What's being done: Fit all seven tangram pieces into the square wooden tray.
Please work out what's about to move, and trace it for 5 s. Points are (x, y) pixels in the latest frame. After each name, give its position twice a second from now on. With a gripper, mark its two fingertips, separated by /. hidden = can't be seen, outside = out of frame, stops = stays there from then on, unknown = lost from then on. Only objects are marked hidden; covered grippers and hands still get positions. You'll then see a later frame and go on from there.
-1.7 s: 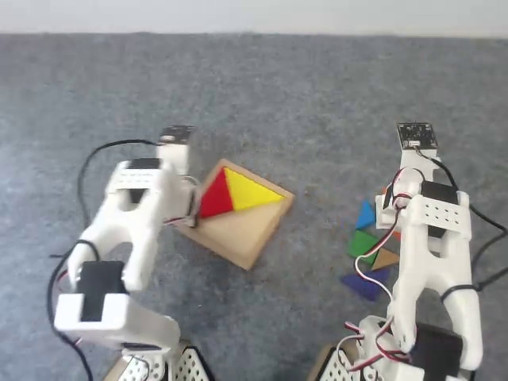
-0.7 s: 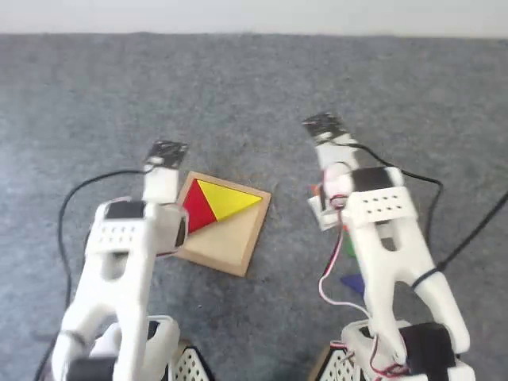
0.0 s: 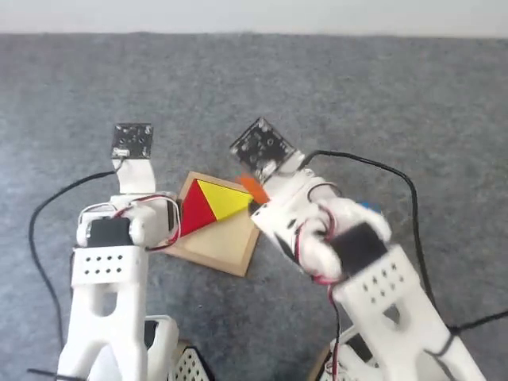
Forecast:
orange parallelogram: (259, 194) (249, 194) (239, 194) (234, 197) (239, 210) (279, 283) (304, 334) (304, 346) (304, 357) stops
left gripper: (165, 196)/(143, 194) (182, 191)/(157, 188) (198, 186)/(171, 181) (211, 187)/(183, 179) (221, 195)/(191, 192) (208, 199)/(170, 204) (192, 208)/(153, 212) (183, 222)/(150, 219) (174, 237)/(148, 225) (171, 234)/(149, 226) (170, 235)/(152, 233)
right gripper: (250, 203)/(268, 184) (237, 201)/(256, 182) (224, 198)/(245, 180) (217, 199)/(240, 181) (218, 215)/(234, 195) (224, 210)/(233, 199) (237, 225)/(245, 216) (254, 265)/(262, 249) (270, 306)/(278, 282) (294, 292)/(307, 273) (333, 239)/(354, 229)

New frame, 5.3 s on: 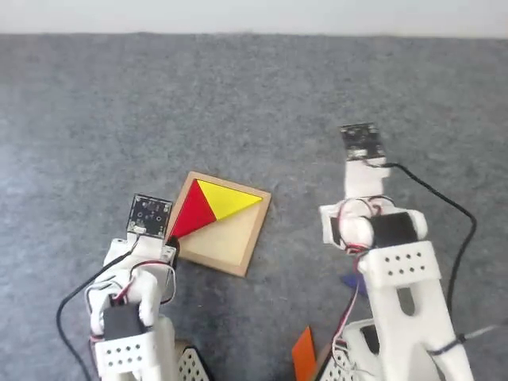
orange parallelogram: (304, 357) (304, 357) (304, 357) (273, 309) (265, 301) (262, 298) (262, 298) hidden hidden hidden hidden
left gripper: (175, 237)/(154, 237) (175, 237)/(154, 237) (173, 240)/(154, 239) (167, 247)/(148, 244) stops
right gripper: (340, 230)/(363, 225) (355, 239)/(378, 237) (365, 248)/(389, 248) (360, 250)/(383, 249) (341, 254)/(364, 249) (291, 279)/(308, 263) (260, 307)/(264, 281) (264, 309)/(259, 285) (266, 309)/(258, 286) (264, 308)/(259, 287) (265, 301)/(267, 282)

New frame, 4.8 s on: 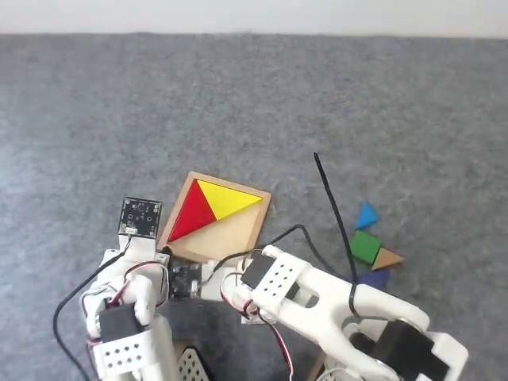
orange parallelogram: hidden (276, 285) hidden hidden hidden (256, 202) (255, 203) (248, 212) (245, 215) (245, 214) (246, 212)
right gripper: (262, 307)/(260, 287) (270, 292)/(278, 275) (284, 272)/(284, 254) (281, 243)/(282, 223) (263, 221)/(274, 207) (246, 203)/(266, 198) (245, 203)/(265, 199) (239, 207)/(259, 208) (234, 204)/(255, 209) (230, 202)/(253, 202) (233, 225)/(248, 211)

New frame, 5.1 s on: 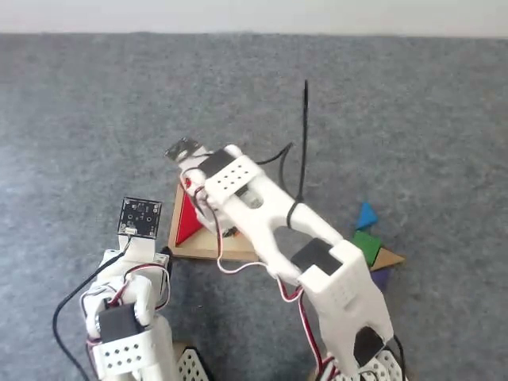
dark purple triangle: (368, 283) (368, 283) (368, 283) (368, 283) (369, 282) (370, 278) hidden (370, 281) (365, 282) (361, 284) (356, 286)
right gripper: (233, 231)/(247, 214) (237, 212)/(252, 201) (312, 223)/(328, 211) (371, 244)/(388, 230) (369, 290)/(385, 271) (362, 288)/(379, 269) (350, 291)/(366, 272) (378, 286)/(393, 269) (368, 287)/(384, 271) (358, 289)/(375, 272) (349, 288)/(366, 271)

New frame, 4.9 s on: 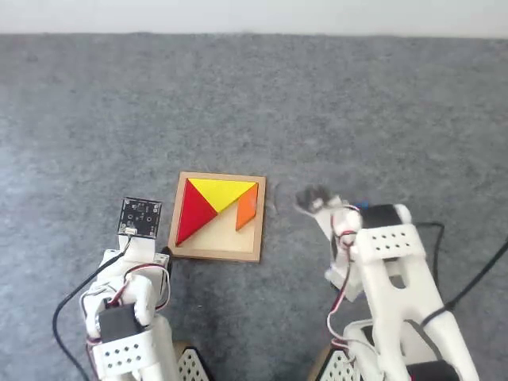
dark purple triangle: (357, 286) (354, 287) (350, 287) (350, 287) (350, 287) hidden hidden (356, 272) (349, 270) (326, 264) (314, 261)
right gripper: (351, 290)/(367, 273) (342, 281)/(359, 264) (334, 270)/(351, 253) (344, 271)/(357, 250) (357, 291)/(362, 266) (348, 288)/(352, 263) (345, 269)/(354, 246) (364, 274)/(377, 254) (369, 283)/(382, 263) (343, 266)/(356, 246) (324, 253)/(342, 240)

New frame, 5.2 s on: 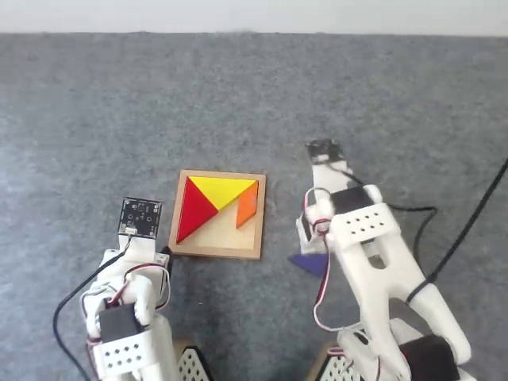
dark purple triangle: (314, 261) hidden (316, 240) (314, 226) (313, 214) (313, 212) (313, 212) (307, 211) (315, 217) (318, 218) (320, 216)
green square: hidden (364, 242) hidden hidden hidden hidden (366, 242) (366, 242) (370, 238) stops
right gripper: (320, 251)/(341, 242) (306, 275)/(327, 264) (318, 261)/(336, 246) (323, 242)/(338, 226) (319, 223)/(338, 217) (308, 204)/(325, 221) (307, 206)/(325, 222) (302, 203)/(320, 220) (308, 209)/(326, 220) (311, 212)/(327, 220) (313, 211)/(327, 219)

